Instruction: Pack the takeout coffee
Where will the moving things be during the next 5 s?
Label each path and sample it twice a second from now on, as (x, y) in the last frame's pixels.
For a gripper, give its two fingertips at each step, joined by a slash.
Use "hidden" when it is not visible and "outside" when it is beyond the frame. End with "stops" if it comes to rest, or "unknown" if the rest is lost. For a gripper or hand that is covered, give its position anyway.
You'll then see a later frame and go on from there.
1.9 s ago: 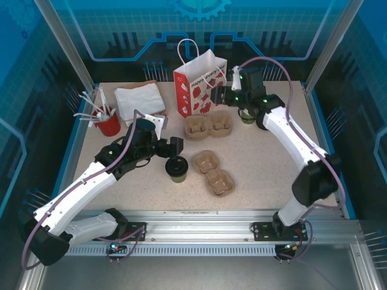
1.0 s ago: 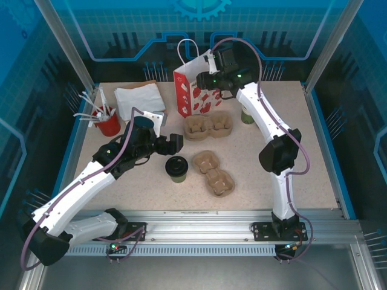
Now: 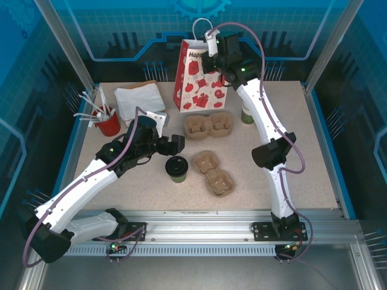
red and white paper bag: (202, 76) (215, 58) (253, 106) (266, 136) (267, 141) (270, 145) (272, 151) (273, 154) (273, 154) (269, 151) (260, 146)
robot's left gripper: (162, 135)/(182, 139) (163, 135)/(183, 140) (164, 134)/(183, 138) (165, 134)/(184, 139) (167, 136)/(186, 140) (168, 136)/(187, 141) (172, 134)/(191, 139) (174, 134)/(193, 140) (225, 154)/(239, 171) (238, 145)/(253, 161) (224, 130)/(241, 142)
robot's right gripper: (205, 56)/(205, 56) (228, 41)/(228, 41) (267, 83)/(267, 83) (272, 119)/(273, 119) (265, 130)/(268, 129) (259, 134)/(272, 132) (274, 124)/(295, 123) (276, 112)/(293, 113) (274, 106)/(284, 107) (274, 106)/(282, 107) (272, 107)/(278, 108)

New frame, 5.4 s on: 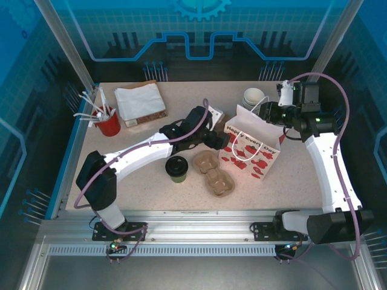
red and white paper bag: (252, 142) (252, 142) (252, 142) (248, 142) (246, 144) stops
robot's left gripper: (209, 127)/(226, 137) (194, 125)/(213, 133) (188, 130)/(206, 137) (187, 131)/(205, 139) (187, 132)/(205, 140) (162, 127)/(182, 131) (140, 130)/(161, 130) (141, 133)/(162, 132) (143, 135)/(163, 135) stops
robot's right gripper: (261, 110)/(266, 111) (257, 112)/(265, 113) (276, 114)/(298, 119) (265, 127)/(284, 133) (258, 132)/(278, 137) (219, 144)/(237, 129) (200, 168)/(210, 156) (207, 173)/(216, 164) (211, 175)/(218, 169) stops

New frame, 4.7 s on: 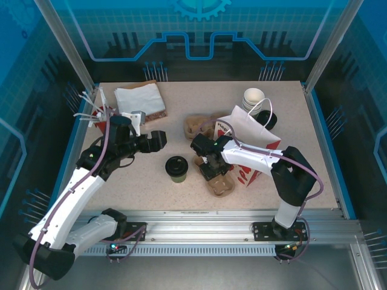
brown pulp cup carrier: (214, 174) (214, 174) (213, 172) (208, 165) (195, 150) (192, 134) (219, 97) (248, 97) (262, 103) (260, 105) (254, 106)
robot's left gripper: (144, 136)/(164, 135) (144, 136)/(164, 136) (145, 137)/(164, 136) (146, 136)/(165, 136) (145, 136)/(165, 136) (141, 133)/(160, 132) (151, 123)/(169, 124) (204, 112)/(219, 119) (224, 111)/(234, 118) (225, 114)/(232, 119) (227, 116)/(232, 119)
robot's right gripper: (209, 175)/(217, 170) (209, 176)/(217, 172) (210, 175)/(216, 172) (206, 164)/(212, 160) (193, 150)/(199, 146) (181, 137)/(187, 133) (211, 98)/(218, 95) (252, 99)/(259, 97) (262, 107)/(269, 105) (258, 106)/(265, 104) (251, 108)/(258, 106)

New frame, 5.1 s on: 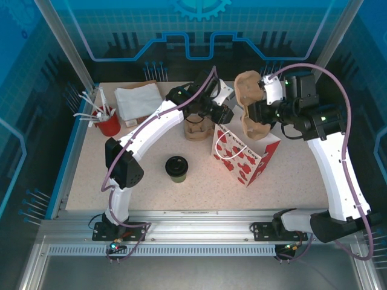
brown pulp cup carrier: (252, 106) (252, 108) (249, 113) (253, 120) (254, 121) (256, 118) (256, 120) (254, 124) (253, 129) stops
robot's right gripper: (249, 109)/(256, 106) (249, 111)/(255, 108) (247, 117)/(252, 113) (250, 121)/(256, 118) (252, 123)/(258, 119) (253, 119)/(260, 116) (253, 122)/(259, 119) (251, 128)/(257, 124) (250, 132)/(256, 128) stops

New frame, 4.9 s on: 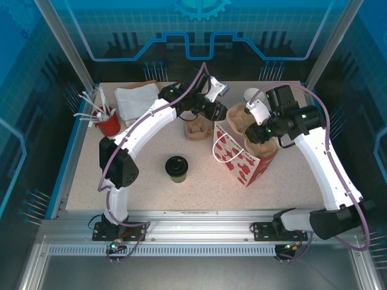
brown pulp cup carrier: (252, 130) (251, 131) (249, 134) (249, 136) (248, 138) (248, 140) (247, 143) (246, 146) (244, 152) (243, 154) (243, 156)
robot's left gripper: (222, 113)/(227, 115) (220, 111)/(225, 113) (220, 111)/(225, 113) (219, 110)/(225, 113) (219, 108)/(227, 112) (199, 99)/(211, 104) (179, 110)/(192, 114) (175, 117)/(188, 121) (175, 118)/(188, 121) stops
robot's right gripper: (249, 134)/(254, 130) (248, 135)/(254, 131) (247, 139)/(252, 135) (246, 141)/(252, 136) (246, 142)/(252, 138) (244, 142)/(249, 138) (242, 146)/(247, 142) (241, 150)/(246, 146) (238, 156)/(244, 153) (237, 158)/(243, 154) (236, 161)/(243, 156)

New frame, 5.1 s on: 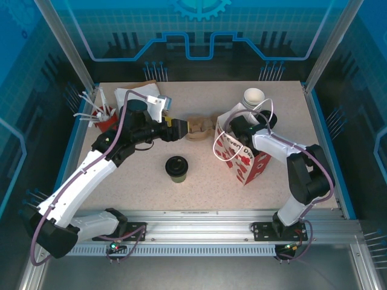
green coffee cup with black lid: (177, 169) (177, 169) (177, 169) (177, 169) (177, 169) (177, 169) (182, 171) (192, 174) (198, 176) stops
robot's left gripper: (175, 121)/(188, 124) (175, 121)/(188, 124) (175, 122)/(189, 125) (157, 136)/(171, 136) (129, 153)/(143, 145) (131, 154)/(145, 147) (131, 155)/(145, 148) (133, 154)/(147, 148) stops
robot's right gripper: (235, 161)/(244, 155) (233, 155)/(246, 147) (233, 134)/(248, 124) (198, 136)/(212, 120) (170, 173)/(181, 153) (170, 173)/(179, 155) (173, 172)/(180, 158) (184, 174)/(191, 161) (193, 178)/(201, 164) stops

